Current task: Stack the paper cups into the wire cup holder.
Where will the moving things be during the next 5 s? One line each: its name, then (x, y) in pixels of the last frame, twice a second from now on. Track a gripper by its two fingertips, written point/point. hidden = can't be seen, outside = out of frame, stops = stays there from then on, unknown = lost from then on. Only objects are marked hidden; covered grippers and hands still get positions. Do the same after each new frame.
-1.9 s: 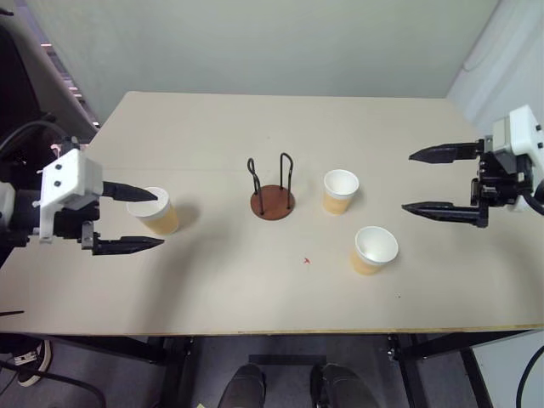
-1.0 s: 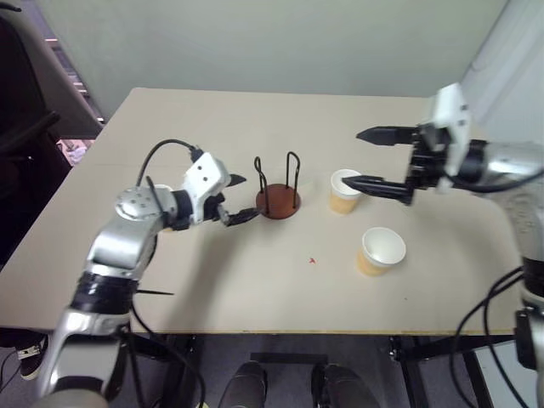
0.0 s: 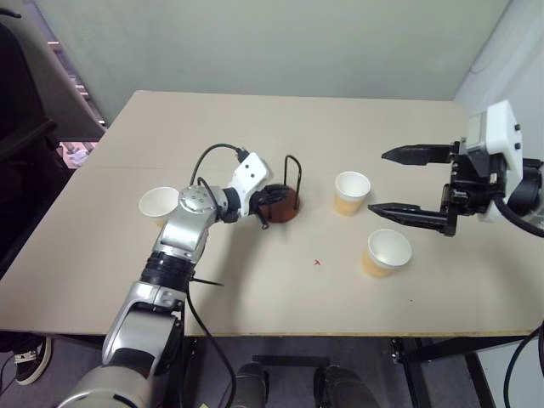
wire cup holder with wooden base: (279, 192) (316, 231) (322, 249) (321, 252) (319, 250) (315, 249) (308, 248) stops
orange and white paper cup: (380, 252) (380, 252) (380, 252) (380, 252) (380, 252) (380, 245) (367, 161) (329, 202) (309, 242) (306, 242) (304, 241)
left gripper: (286, 188)/(288, 194) (325, 223)/(327, 229) (328, 244)/(329, 250) (308, 247)/(317, 276) (257, 242)/(260, 276) (225, 203)/(227, 241) (190, 181)/(194, 220) (188, 194)/(192, 231) (186, 197)/(191, 234) (188, 202)/(196, 238) (189, 204)/(197, 241)
right gripper: (381, 156)/(367, 207) (383, 163)/(369, 212) (390, 201)/(380, 250) (393, 218)/(386, 265) (382, 243)/(379, 287) (380, 250)/(375, 265) (382, 171)/(366, 184) (341, 200)/(332, 217) (324, 206)/(328, 241) (330, 188)/(330, 222) (334, 189)/(330, 212)

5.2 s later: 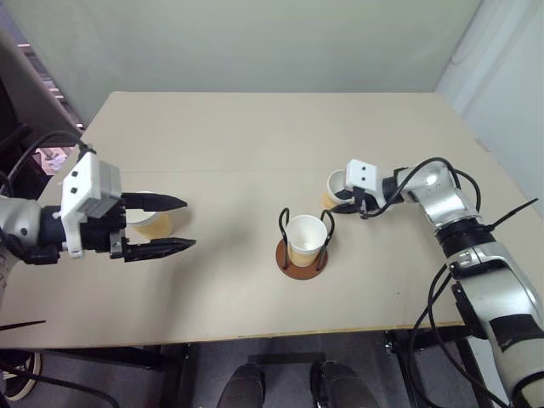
orange and white paper cup: (338, 190) (343, 141) (321, 183) (305, 226) (304, 235) (304, 235) (304, 235) (304, 235) (306, 236) (311, 237) (311, 237)
orange and white paper cup: (153, 212) (153, 212) (153, 212) (153, 212) (153, 212) (150, 214) (150, 212) (190, 189) (300, 164) (305, 201) (309, 220)
left gripper: (188, 204)/(196, 241) (192, 195)/(200, 231) (191, 202)/(198, 239) (189, 209)/(196, 245) (125, 192)/(137, 227) (134, 204)/(144, 230) (155, 210)/(162, 225) (189, 193)/(195, 200) (288, 168)/(293, 182) (296, 209)/(297, 219) (305, 190)/(290, 222)
right gripper: (335, 194)/(330, 210) (350, 142)/(338, 156) (328, 181)/(329, 204) (309, 214)/(324, 247) (343, 160)/(361, 223) (351, 166)/(360, 224) (350, 162)/(351, 218) (363, 157)/(366, 219) (377, 160)/(371, 220) (383, 166)/(373, 226) (380, 170)/(371, 229)

